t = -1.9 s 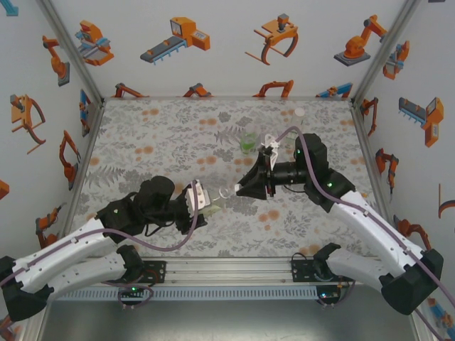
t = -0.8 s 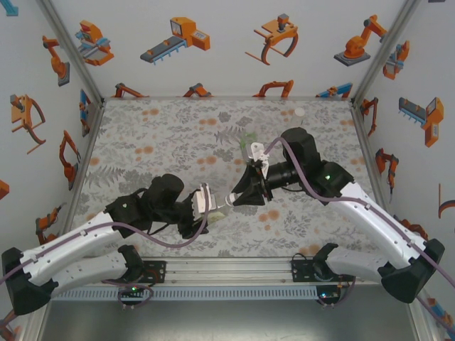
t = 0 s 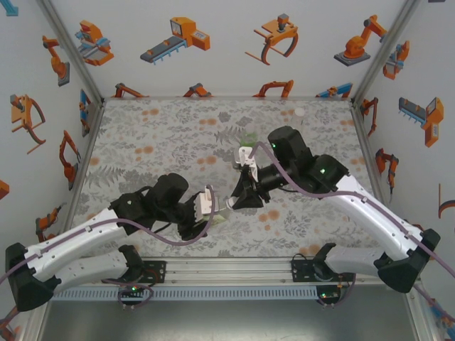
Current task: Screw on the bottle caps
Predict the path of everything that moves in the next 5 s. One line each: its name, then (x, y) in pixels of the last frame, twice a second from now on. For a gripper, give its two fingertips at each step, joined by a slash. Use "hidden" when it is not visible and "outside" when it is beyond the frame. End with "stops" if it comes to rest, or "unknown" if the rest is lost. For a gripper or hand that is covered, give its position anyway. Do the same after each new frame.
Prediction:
clear bottle with yellow-green label: (213, 215) (210, 210) (211, 207) stops
white bottle cap: (232, 202) (227, 198) (228, 194) (231, 192) stops
robot's left gripper: (214, 214)/(215, 229) (209, 208)/(212, 223) (205, 205)/(209, 220) (212, 200)/(216, 216) stops
robot's right gripper: (227, 200)/(226, 190) (223, 183)/(228, 180) (227, 177)/(233, 181) (229, 167)/(239, 172) (234, 165)/(243, 158) (228, 182)/(233, 170) (226, 179)/(233, 169) (226, 172)/(234, 162) (230, 162)/(239, 153) (225, 183)/(231, 172) (225, 180)/(232, 170)

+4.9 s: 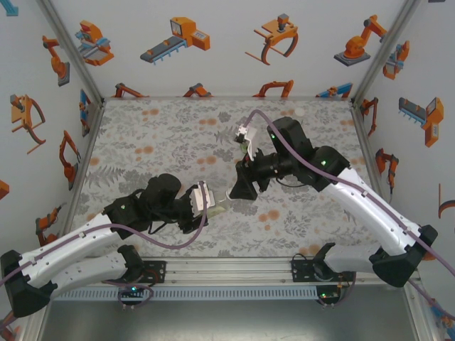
robot's left gripper: (212, 203)/(215, 219) (210, 201)/(214, 216) (212, 204)/(215, 221) (215, 210)/(217, 227) (216, 211)/(217, 228) (211, 203)/(214, 219) (209, 198)/(214, 214) (215, 204)/(218, 220) (217, 209)/(218, 225) (217, 209)/(218, 226) (212, 202)/(215, 219)
robot's right gripper: (225, 181)/(232, 171) (226, 173)/(235, 163) (234, 167)/(243, 156) (233, 203)/(229, 184) (233, 204)/(230, 194) (227, 184)/(231, 179) (227, 171)/(235, 177) (234, 178)/(240, 165) (233, 202)/(230, 185) (232, 202)/(229, 191) (228, 184)/(230, 178)

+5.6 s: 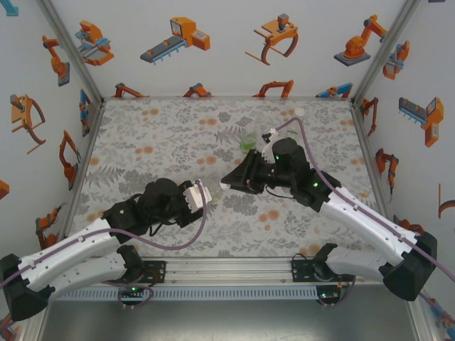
clear bottle with yellow-green label: (208, 200) (210, 204) (212, 208) (213, 209) (213, 208) (212, 207) (212, 205) (212, 204) (212, 205) (212, 206) (211, 202)
white bottle cap: (225, 185) (228, 191) (231, 197) (232, 199) (231, 198) (231, 195) (231, 193) (230, 190) (231, 194) (231, 195) (232, 189)
robot's left gripper: (202, 193)/(208, 208) (211, 200)/(215, 217) (214, 206)/(217, 222) (213, 207)/(216, 223) (212, 205)/(215, 221) (206, 195)/(212, 211) (204, 189)/(211, 203) (212, 198)/(216, 215) (214, 203)/(216, 220) (214, 203)/(217, 220) (209, 195)/(216, 219)
robot's right gripper: (228, 166)/(233, 172) (230, 165)/(235, 158) (234, 194)/(231, 176) (231, 198)/(227, 184) (229, 197)/(227, 188) (222, 173)/(225, 170) (228, 163)/(233, 166) (226, 172)/(232, 163) (225, 196)/(225, 184) (224, 195)/(223, 184) (224, 190)/(225, 180)

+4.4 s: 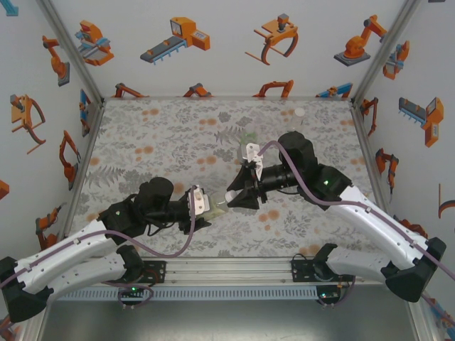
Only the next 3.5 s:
clear bottle with yellow-green label: (212, 207) (211, 203) (229, 186) (248, 167) stops
white bottle cap: (231, 196) (232, 190) (242, 171) (249, 153) stops
robot's left gripper: (214, 203)/(216, 220) (212, 198)/(216, 219) (202, 188)/(211, 214) (202, 188)/(212, 214) (202, 189)/(211, 215) (200, 187)/(211, 214) (183, 170)/(203, 191) (140, 165)/(166, 170)
robot's right gripper: (224, 196)/(224, 183) (224, 193)/(224, 182) (231, 166)/(236, 159) (241, 146)/(249, 142) (241, 149)/(252, 144) (239, 142)/(253, 136) (274, 134)/(299, 128) (301, 177)/(325, 177)

